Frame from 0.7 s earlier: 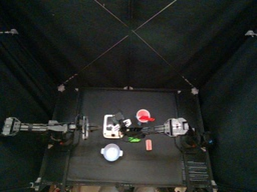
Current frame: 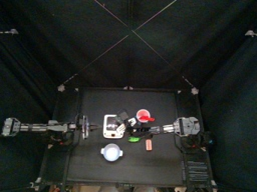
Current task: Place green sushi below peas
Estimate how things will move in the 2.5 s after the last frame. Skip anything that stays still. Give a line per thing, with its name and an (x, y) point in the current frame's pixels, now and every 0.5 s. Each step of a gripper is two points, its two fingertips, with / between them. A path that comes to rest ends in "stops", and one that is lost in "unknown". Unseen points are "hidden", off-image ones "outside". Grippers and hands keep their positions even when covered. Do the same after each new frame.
robot's right gripper: (114, 124)/(119, 120) (120, 134)/(125, 128) (128, 149)/(129, 142) (132, 158)/(133, 150) stops

